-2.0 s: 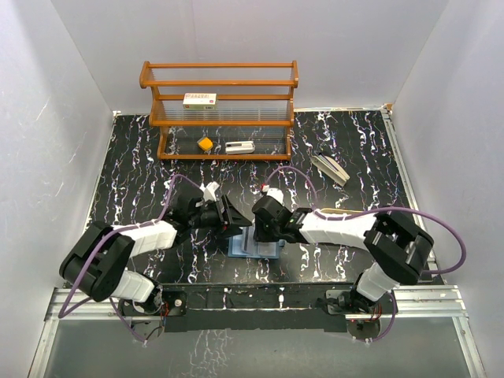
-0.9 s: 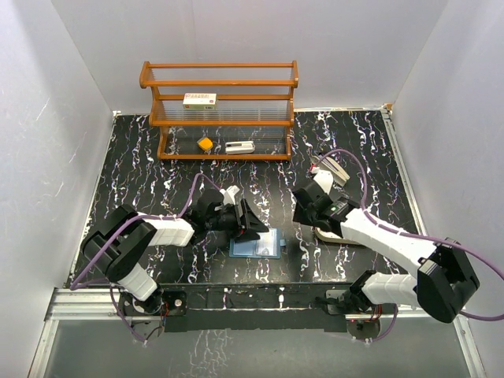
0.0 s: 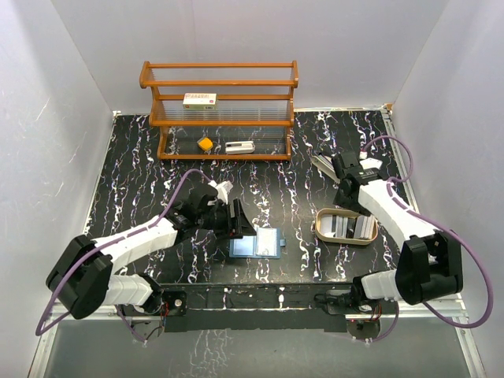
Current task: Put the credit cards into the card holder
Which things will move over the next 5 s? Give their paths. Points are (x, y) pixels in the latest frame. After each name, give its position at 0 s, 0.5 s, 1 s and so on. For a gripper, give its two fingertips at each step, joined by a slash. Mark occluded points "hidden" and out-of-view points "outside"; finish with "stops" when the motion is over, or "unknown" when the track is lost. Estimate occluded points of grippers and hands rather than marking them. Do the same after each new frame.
robot's right gripper: (347, 206)/(364, 213) (355, 215)/(370, 221) (361, 218)/(367, 221) (361, 218)/(363, 219) (357, 209)/(358, 209) (354, 211)/(356, 212) (357, 210)/(359, 210) (352, 208)/(364, 213) (351, 216)/(368, 223) (358, 221)/(365, 223) (359, 218)/(363, 220)

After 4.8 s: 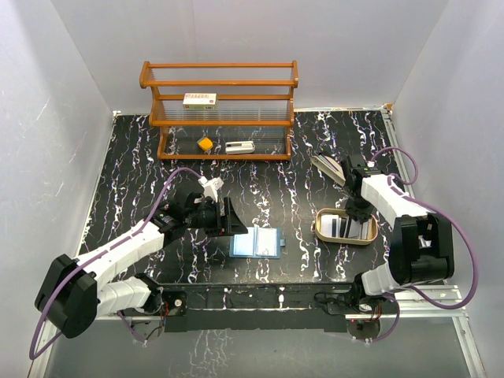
white card with black stripe: (353, 227) (352, 226) (351, 225) (346, 212) (307, 208) (269, 213) (257, 219) (257, 224) (256, 229) (255, 233) (252, 232)
robot's left gripper: (234, 232)/(247, 230) (234, 232)/(247, 230) (234, 232)/(247, 230) (235, 231)/(247, 227) (244, 221)/(251, 216) (250, 218)/(255, 212) (254, 216)/(254, 215) (255, 218)/(255, 218) (254, 223)/(254, 222) stops
robot's right gripper: (358, 220)/(363, 222) (360, 216)/(363, 217) (361, 213)/(363, 214) (357, 201)/(359, 201) (316, 199)/(317, 200) (272, 206)/(273, 206) (258, 210)/(260, 212) (255, 216)/(257, 217) (259, 220)/(260, 220) (269, 216)/(270, 216) (269, 216)/(271, 217)

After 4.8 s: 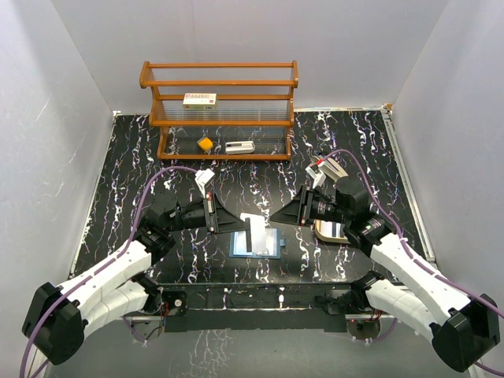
white card with black stripe: hidden hidden (262, 226) (266, 225) (270, 230) (274, 237) (276, 241) stops
robot's left gripper: (249, 225)/(249, 225) (252, 220)/(252, 220) (252, 219)/(252, 219) (244, 225)/(244, 225) (245, 229)/(246, 229) (247, 233)/(248, 232) stops
robot's right gripper: (270, 217)/(273, 217) (264, 221)/(266, 222) (266, 223)/(266, 223) (271, 221)/(272, 221) (275, 225)/(276, 225) (277, 230)/(278, 231) (280, 236)/(281, 236) stops

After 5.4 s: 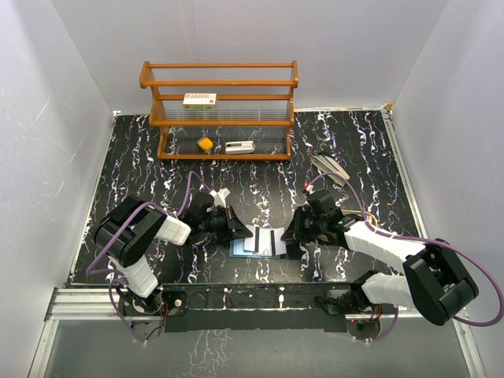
blue card holder: (257, 243) (257, 243) (256, 243) (252, 242) (246, 239) (244, 239) (243, 239) (242, 239) (244, 241) (248, 245) (249, 246)
white card with black stripe: (252, 239) (252, 240) (253, 241) (250, 241) (243, 238) (241, 238) (243, 238) (246, 238) (251, 240) (258, 244) (258, 244)
robot's left gripper: (251, 234)/(252, 234) (252, 237)/(252, 237) (251, 237)/(255, 235) (246, 234)/(255, 230) (238, 231)/(250, 227) (231, 228)/(245, 224) (233, 232)/(246, 226) (238, 233)/(250, 227) (244, 232)/(255, 227) (250, 239)/(262, 234) (235, 233)/(248, 228)

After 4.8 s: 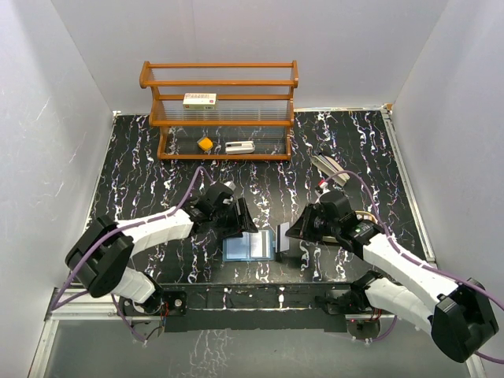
white card with black stripe: (283, 238) (272, 235) (261, 240) (257, 241) (254, 242) (254, 243) (254, 244) (255, 244) (254, 243) stops
robot's left gripper: (242, 235)/(256, 230) (221, 231)/(225, 230) (223, 242)/(224, 242) (222, 247)/(223, 247) stops
robot's right gripper: (286, 233)/(288, 233) (276, 230)/(277, 230) (263, 235)/(264, 236) (259, 238)/(260, 238) (255, 237)/(256, 238) (257, 238)/(258, 238) (257, 240)/(258, 240) (259, 240)/(261, 240) (260, 239)/(261, 240) (259, 239)/(260, 239) (256, 236)/(257, 237)

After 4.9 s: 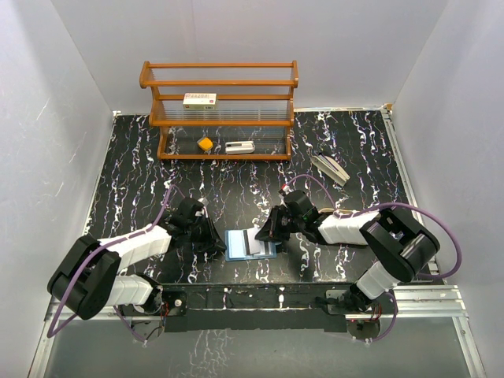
white card with black stripe: (261, 243) (262, 242) (262, 242) (265, 243) (270, 242) stops
robot's left gripper: (225, 247)/(226, 247) (225, 248)/(226, 247) (226, 248)/(227, 247) (227, 248)/(228, 248) (228, 249)/(229, 248) (229, 249)/(230, 248) (232, 247)/(234, 246) stops
robot's right gripper: (256, 237)/(257, 237) (255, 237)/(257, 238) (252, 237)/(255, 238) stops

